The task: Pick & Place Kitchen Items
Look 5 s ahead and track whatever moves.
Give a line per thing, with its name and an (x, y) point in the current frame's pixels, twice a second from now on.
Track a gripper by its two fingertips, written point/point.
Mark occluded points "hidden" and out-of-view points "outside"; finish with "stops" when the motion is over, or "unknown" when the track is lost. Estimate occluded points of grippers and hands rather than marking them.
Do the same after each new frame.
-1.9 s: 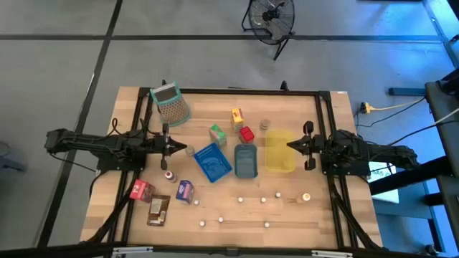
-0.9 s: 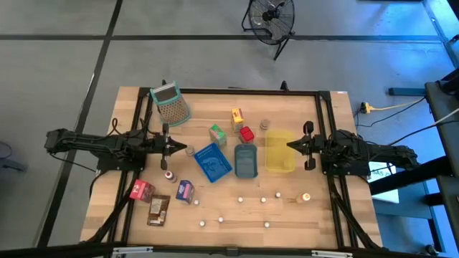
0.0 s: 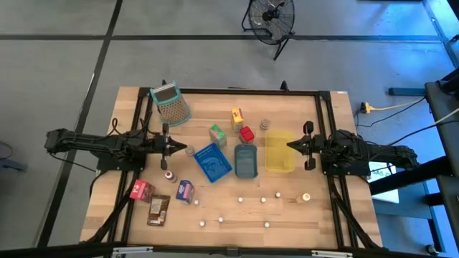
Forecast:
robot's right gripper: (287, 145)/(287, 144) (287, 145)/(287, 144) (287, 141)/(287, 140) (287, 141)/(287, 141) (288, 142)/(288, 140) (297, 144)/(296, 135) (300, 157)/(297, 147) (306, 168)/(310, 161) (311, 170)/(319, 165) (301, 170)/(307, 165) (298, 169)/(307, 162)

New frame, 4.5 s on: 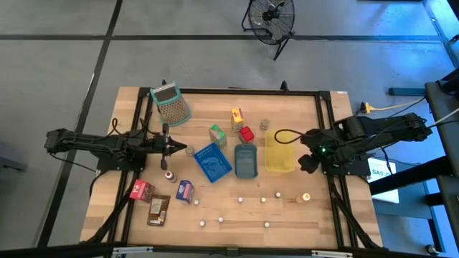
robot's right gripper: (301, 170)/(307, 165) (298, 169)/(307, 162) (289, 170)/(297, 163) (287, 168)/(292, 160) (292, 181)/(295, 170) (294, 190)/(296, 179) (306, 191)/(316, 181) (306, 197)/(317, 186) (303, 199)/(313, 187) (300, 202)/(310, 190) (299, 202)/(310, 190)

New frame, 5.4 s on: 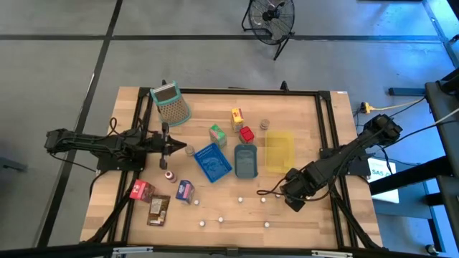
robot's left gripper: (187, 146)/(187, 146) (187, 145)/(187, 145) (187, 145)/(187, 145) (187, 146)/(187, 147) (187, 146)/(187, 147) (187, 146)/(187, 147) (186, 144)/(186, 145) (189, 136)/(189, 136) (193, 136)/(193, 136) (195, 137)/(195, 138) (195, 139)/(195, 139)
robot's right gripper: (299, 202)/(309, 190) (298, 202)/(307, 192) (301, 203)/(309, 194) (303, 203)/(310, 196) (301, 201)/(306, 196) (302, 202)/(307, 196) (282, 173)/(286, 166) (265, 150)/(268, 144) (256, 154)/(258, 148) stops

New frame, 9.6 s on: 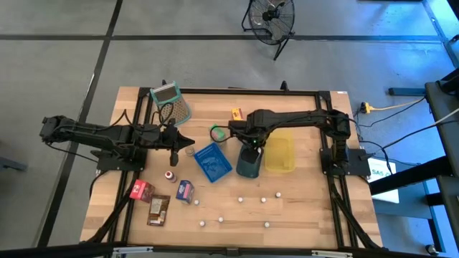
robot's left gripper: (195, 142)/(195, 142) (195, 142)/(195, 142) (195, 145)/(195, 145) (195, 140)/(195, 141) (195, 139)/(196, 146) (195, 131)/(196, 139) (202, 126)/(202, 135) (200, 121)/(200, 130) (202, 128)/(197, 135) (212, 121)/(208, 130) (213, 121)/(208, 133)
robot's right gripper: (253, 154)/(259, 144) (253, 153)/(259, 142) (252, 152)/(259, 141) (252, 152)/(258, 141) (252, 152)/(258, 141) (253, 158)/(258, 147) (253, 151)/(258, 138) (252, 151)/(256, 137) (252, 163)/(257, 149) (253, 169)/(259, 155) (252, 167)/(258, 153)

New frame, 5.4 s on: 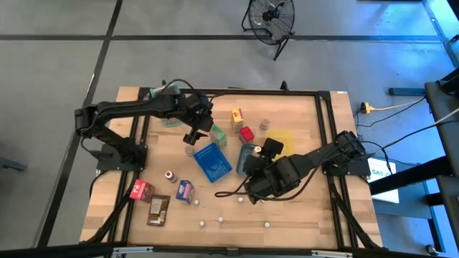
green carton: (218, 136) (218, 136) (218, 136) (218, 136) (218, 136) (218, 135) (215, 129) (210, 127) (207, 134) (205, 139) (205, 138)
robot's left gripper: (213, 124)/(208, 136) (216, 127)/(210, 138) (217, 126)/(212, 137) (218, 125)/(212, 136) (219, 126)/(213, 137) (218, 128)/(214, 137) (214, 128)/(211, 133) (207, 119)/(205, 125) (207, 131)/(205, 137) stops
robot's right gripper: (252, 167)/(258, 153) (252, 167)/(258, 153) (252, 167)/(258, 153) (252, 167)/(258, 153) (252, 167)/(258, 153) (252, 167)/(258, 153) (251, 163)/(257, 149) (243, 151)/(250, 138) (219, 150)/(224, 135) (209, 147)/(214, 131) (207, 146)/(211, 130)

